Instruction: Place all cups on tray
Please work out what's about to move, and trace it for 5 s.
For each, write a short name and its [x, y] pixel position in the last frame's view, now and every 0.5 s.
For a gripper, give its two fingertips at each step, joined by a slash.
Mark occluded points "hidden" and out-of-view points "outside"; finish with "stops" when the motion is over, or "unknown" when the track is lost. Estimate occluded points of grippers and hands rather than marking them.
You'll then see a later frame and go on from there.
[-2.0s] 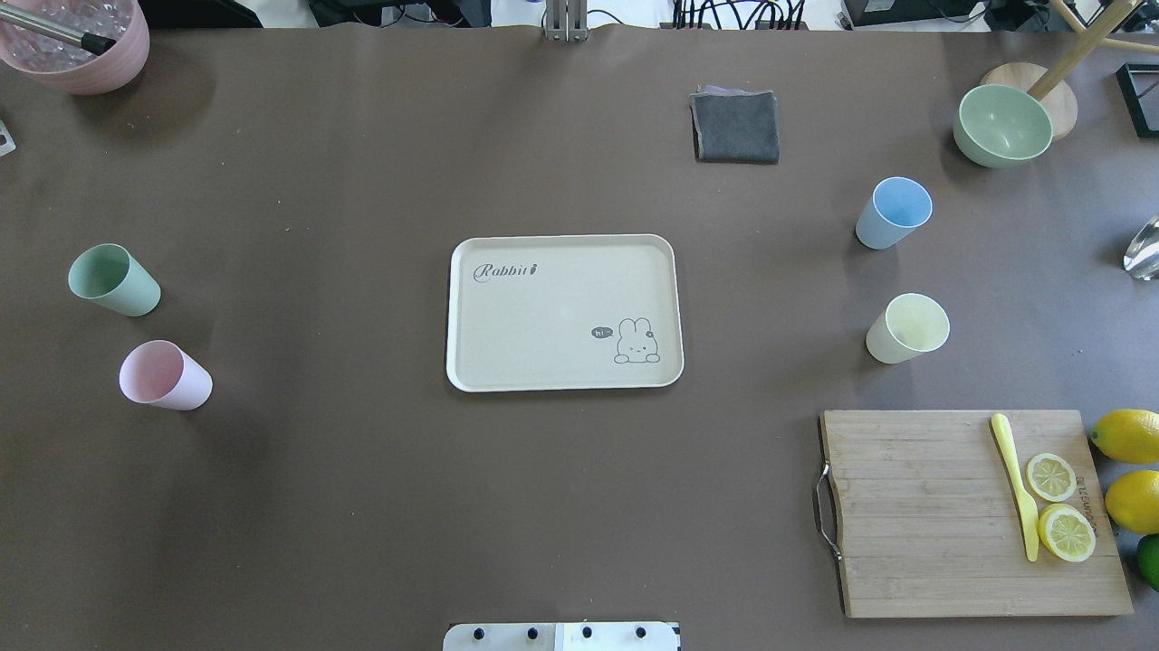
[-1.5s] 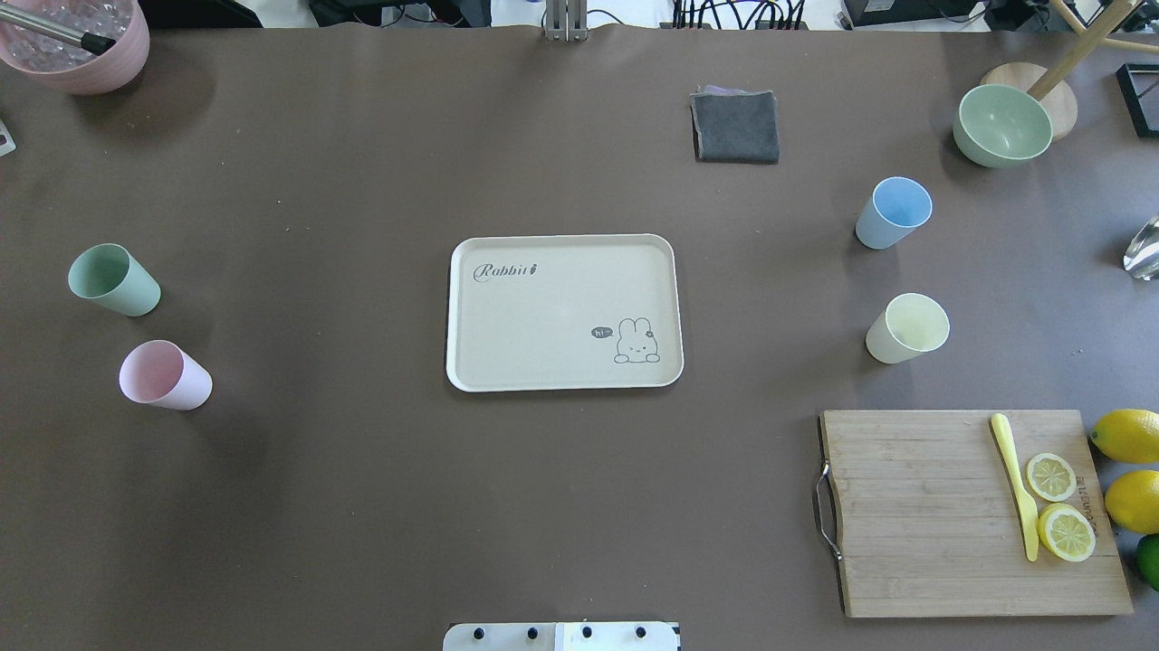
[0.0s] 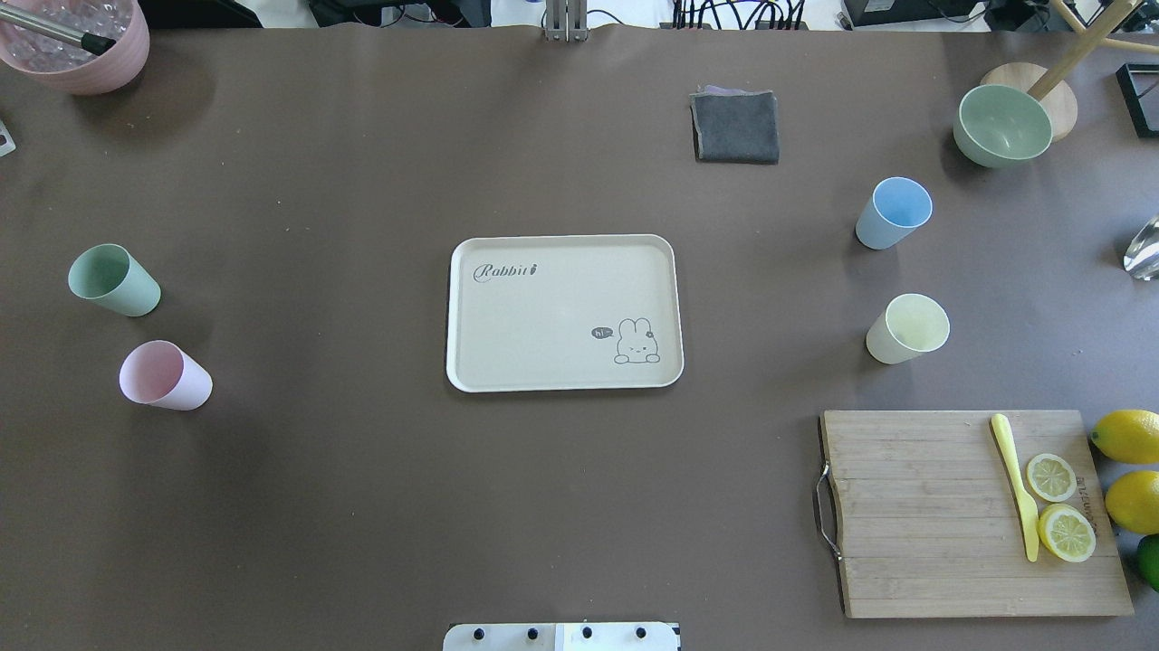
green cup: [114, 280] [114, 280] [114, 280] [114, 280] [137, 269] [203, 201] [353, 220] [468, 296] [501, 335] stops
robot's left gripper: outside [35, 215]/[90, 234] [63, 226]/[107, 240] [61, 258]/[96, 270] [112, 264]/[113, 265] [174, 196]/[176, 197] [325, 220]/[327, 220] [443, 297]/[445, 297] [474, 334]/[475, 334] stops
robot's right gripper: outside [1119, 258]/outside [1108, 269]/outside [1107, 271]/outside [1109, 272]/outside [1095, 276]/outside [1032, 287]/[1110, 302] [990, 278]/[1065, 293] [952, 283]/[1027, 294] [943, 279]/[1018, 291] [931, 292]/[1006, 301]

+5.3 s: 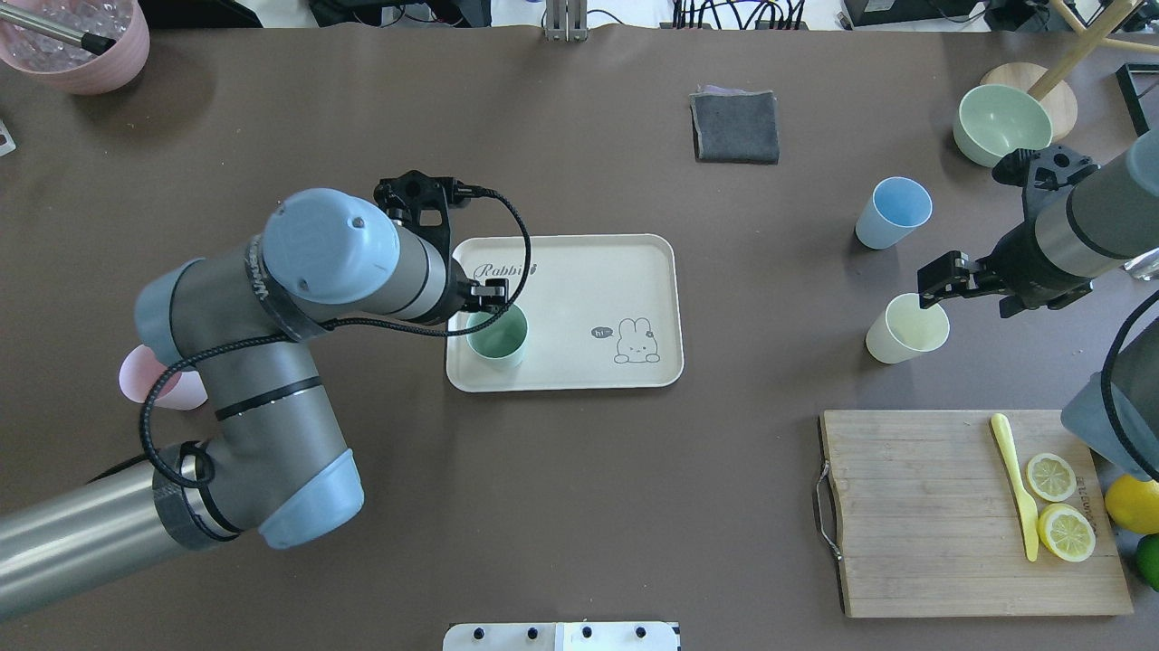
pale yellow cup: [907, 329] [907, 329] [907, 329] [907, 329] [836, 309] [764, 290] [693, 270] [648, 299] [631, 318] stops
robot's left gripper: [450, 304]/[490, 304] [360, 198]/[432, 199] [323, 171]/[396, 173] [320, 170]/[392, 173] [291, 158]/[365, 163] [171, 200]/[242, 219] [67, 268]/[133, 291] [27, 308]/[93, 325] [22, 326]/[88, 340] [58, 349]/[123, 358] [93, 367]/[142, 370]
robot's right gripper: [924, 301]/[998, 309] [924, 309]/[994, 316] [924, 314]/[984, 319] [912, 322]/[956, 329] [899, 321]/[901, 322] [819, 279]/[822, 280] [719, 284]/[721, 284] [675, 309]/[677, 310] [657, 327]/[660, 328] [632, 311]/[669, 325] [640, 259]/[710, 286]

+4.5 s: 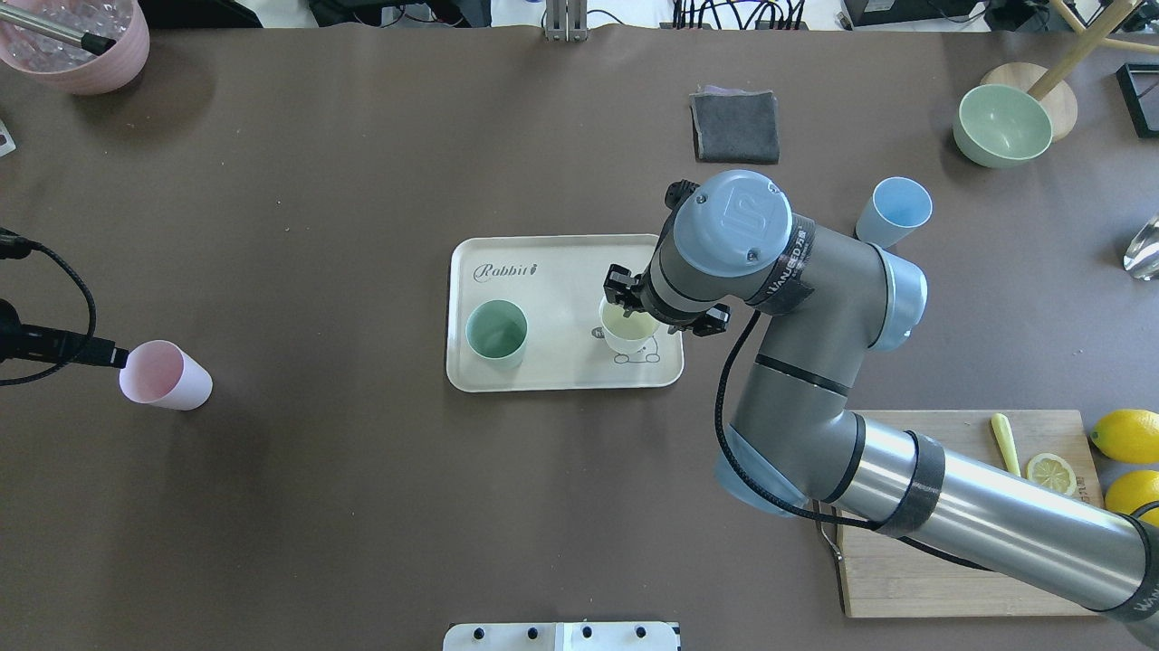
pink cup: [165, 374] [168, 375] [186, 374] [217, 349] [326, 258] [413, 226] [457, 249] [488, 266] [498, 270] stops
robot's left gripper: [59, 350]/[123, 358] [94, 367]/[142, 371] [159, 379]/[175, 380] [196, 350]/[197, 350] [302, 253]/[304, 253] [387, 226]/[389, 226] [438, 246]/[440, 246] [470, 267]/[472, 267] [448, 234]/[493, 234] [408, 205]/[477, 204] [399, 206]/[468, 207]
robot's right gripper: [632, 310]/[670, 324] [641, 258]/[711, 285] [726, 215]/[803, 237] [798, 228]/[875, 241] [848, 226]/[924, 231] [886, 213]/[955, 214] [921, 203]/[989, 203] [931, 200]/[998, 201] [929, 199]/[994, 200] [922, 197]/[981, 199] [900, 212]/[947, 216]

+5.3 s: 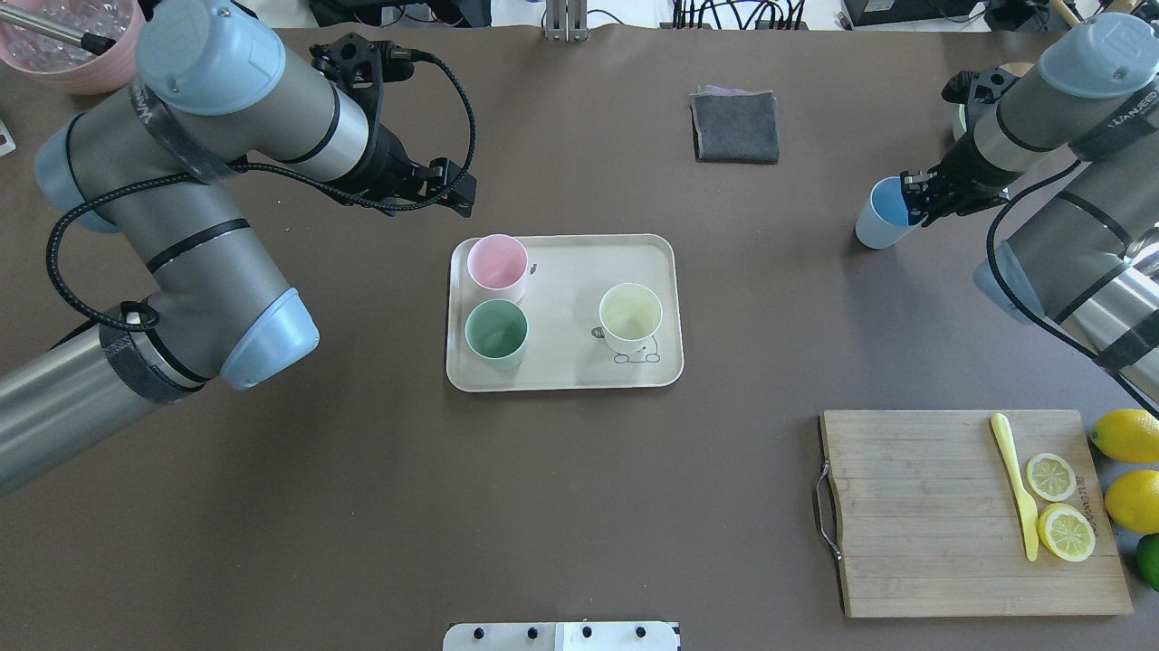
blue cup: [893, 212] [854, 190] [758, 174] [670, 220] [617, 254] stops
robot's left gripper: [397, 207]/[466, 208] [371, 197]/[442, 199] [210, 169]/[281, 185] [92, 158]/[163, 181] [85, 159]/[155, 182] [84, 159]/[154, 183] outside/[45, 187] outside outside outside outside
robot's right gripper: [909, 219]/[922, 220] [877, 192]/[879, 192] [780, 183]/[782, 183] [678, 221]/[680, 222] [638, 268]/[642, 270] [630, 222]/[679, 240] [723, 160]/[789, 177] [913, 129]/[981, 133] [1117, 151]/outside outside outside

